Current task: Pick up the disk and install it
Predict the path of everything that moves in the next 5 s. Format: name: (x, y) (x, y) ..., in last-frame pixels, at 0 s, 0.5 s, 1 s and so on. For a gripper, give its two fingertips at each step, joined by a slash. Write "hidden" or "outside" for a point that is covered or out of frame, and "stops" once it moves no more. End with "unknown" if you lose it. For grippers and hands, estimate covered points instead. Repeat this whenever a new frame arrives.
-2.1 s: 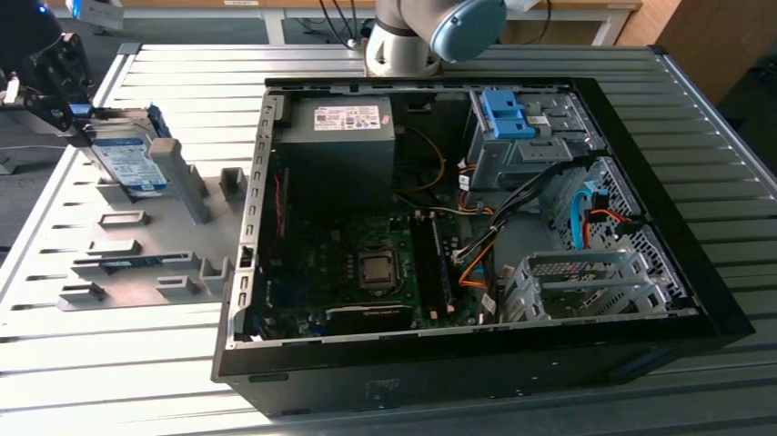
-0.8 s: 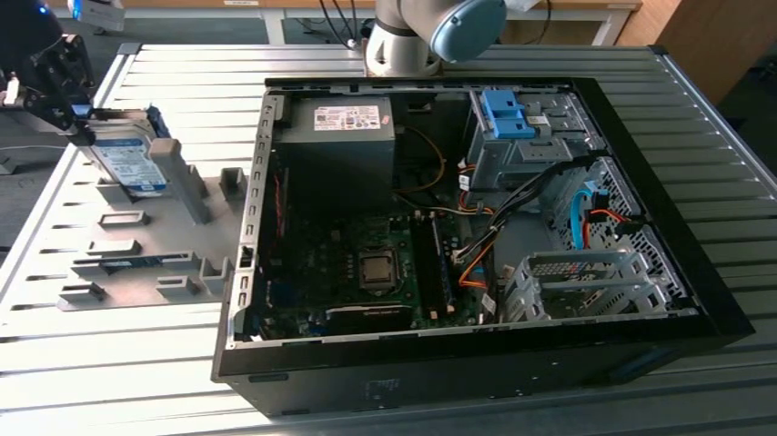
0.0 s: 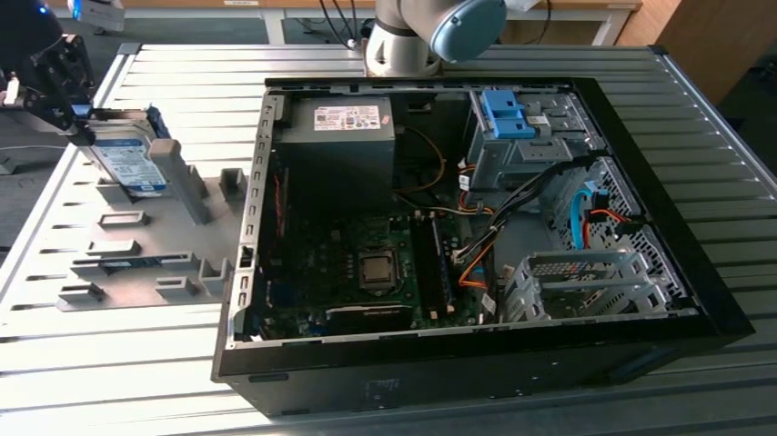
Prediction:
hard disk in blue caddy: (131, 153) (131, 153) (131, 153) (130, 151) (127, 147) (125, 143) (123, 141) stops
gripper: (99, 132)/(90, 146) (99, 132)/(90, 146) (99, 132)/(90, 146) (97, 129)/(88, 144) (94, 124)/(85, 139) (91, 120)/(82, 135) (89, 118)/(80, 133) stops

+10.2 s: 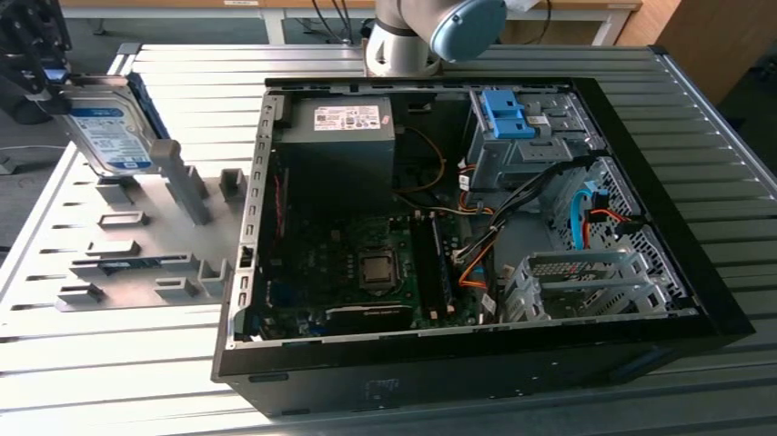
gripper: (77, 100)/(67, 115) (77, 99)/(67, 114) (76, 98)/(66, 113) (75, 97)/(65, 112) (74, 95)/(64, 110) (73, 93)/(62, 108) (72, 92)/(61, 107) (71, 91)/(60, 105) stops

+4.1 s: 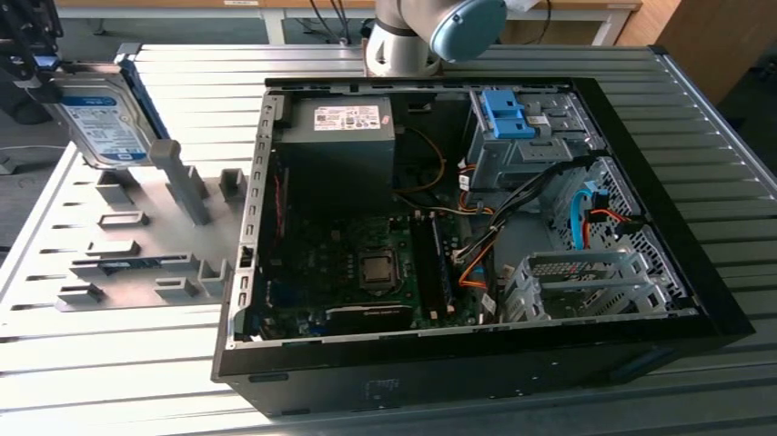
hard disk in blue caddy: (108, 116) (107, 115) (106, 114) (105, 112) (104, 110) (104, 108) (103, 106) (102, 104) (100, 103) stops
gripper: (69, 89)/(59, 104) (68, 87)/(58, 102) (67, 85)/(57, 100) (66, 84)/(55, 99) (65, 82)/(54, 97) (64, 80)/(53, 95) (62, 78)/(51, 93) (61, 76)/(50, 91) (60, 74)/(48, 89) stops

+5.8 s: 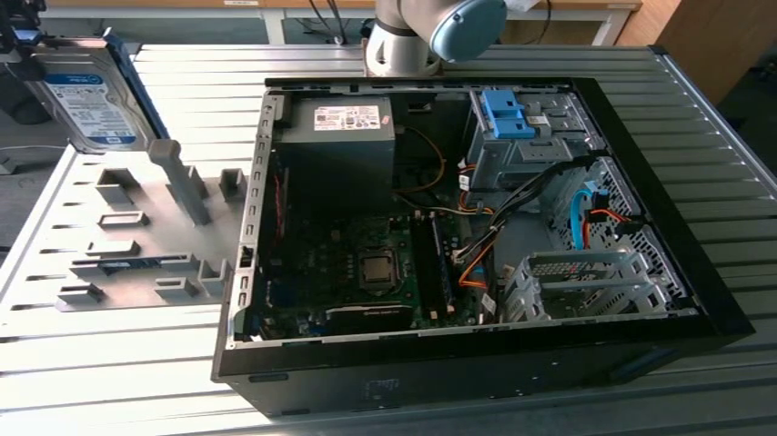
hard disk in blue caddy: (96, 97) (95, 95) (94, 93) (92, 91) (91, 89) (90, 86) (89, 84) (88, 82) (86, 79) (84, 75) (82, 72)
gripper: (54, 66)/(43, 81) (53, 64)/(41, 79) (51, 62)/(39, 76) (50, 60)/(38, 74) (48, 58)/(36, 73) (47, 56)/(35, 70) (45, 53)/(33, 68) (43, 50)/(31, 65) (40, 46)/(28, 61) (38, 42)/(25, 57) (35, 38)/(22, 52)

